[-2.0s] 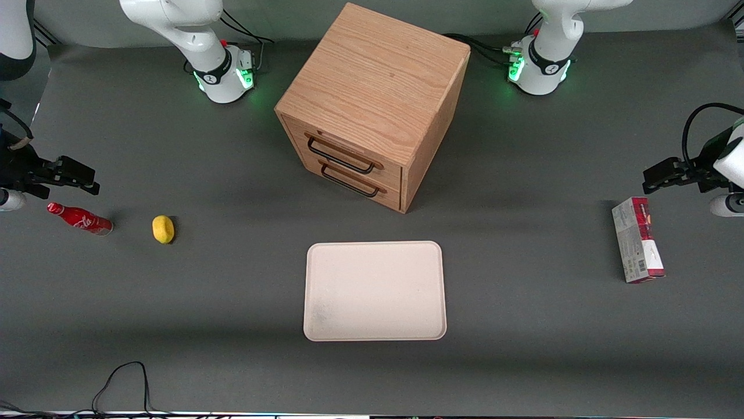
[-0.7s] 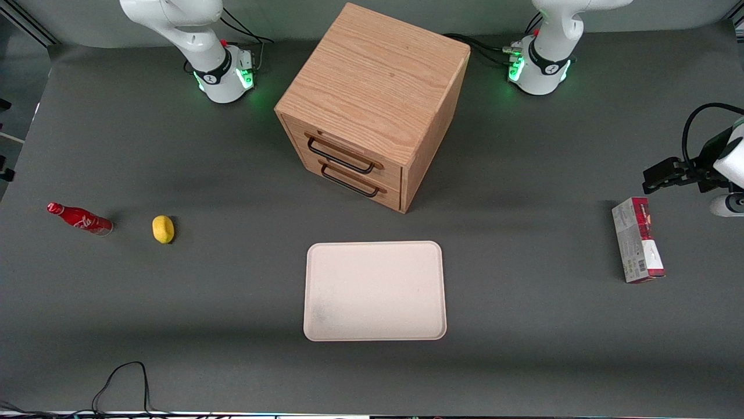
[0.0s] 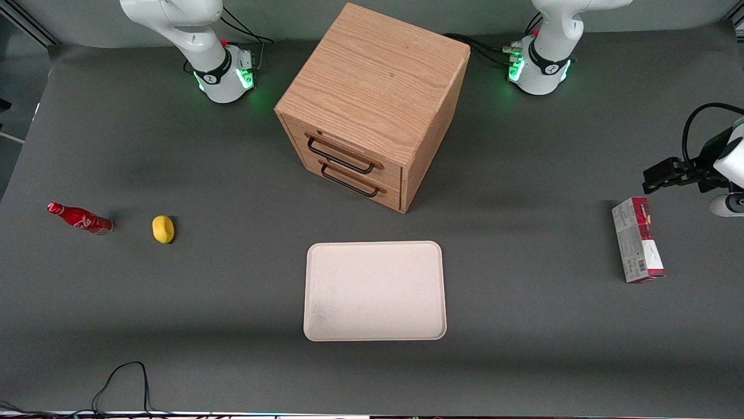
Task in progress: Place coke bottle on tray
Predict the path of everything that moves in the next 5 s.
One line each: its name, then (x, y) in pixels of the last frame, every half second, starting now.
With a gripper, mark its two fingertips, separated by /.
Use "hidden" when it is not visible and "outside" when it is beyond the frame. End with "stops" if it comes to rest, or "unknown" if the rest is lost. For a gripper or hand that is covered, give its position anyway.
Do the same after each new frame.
red coke bottle: (81, 219) (81, 219) (81, 219) (81, 219) (81, 219) (81, 219) (84, 219) (44, 219) (4, 208) (11, 205) (133, 240)
gripper: outside (3, 188)/(40, 182) (28, 203)/(62, 198) (39, 212)/(71, 206) (40, 216)/(73, 210) (46, 216)/(74, 210) (59, 214)/(70, 212) (35, 216)/(46, 213) outside outside (105, 237)/(120, 230)

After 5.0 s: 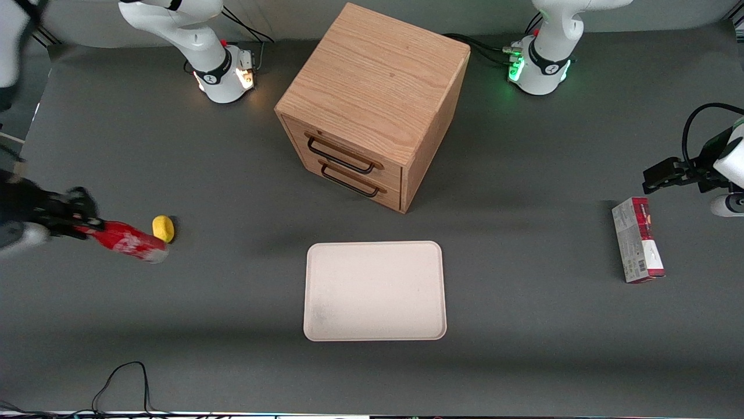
red coke bottle: (126, 240) (217, 241) (281, 255) (303, 281) (312, 293) stops
gripper: (91, 234)/(107, 227) (224, 238)/(239, 232) (266, 240)/(280, 234) (298, 279)/(310, 274) (305, 293)/(317, 287) (302, 295)/(321, 287) (293, 301)/(328, 285) (262, 263)/(304, 246) (188, 229)/(234, 215) (92, 203)/(137, 197) (50, 186)/(96, 184)

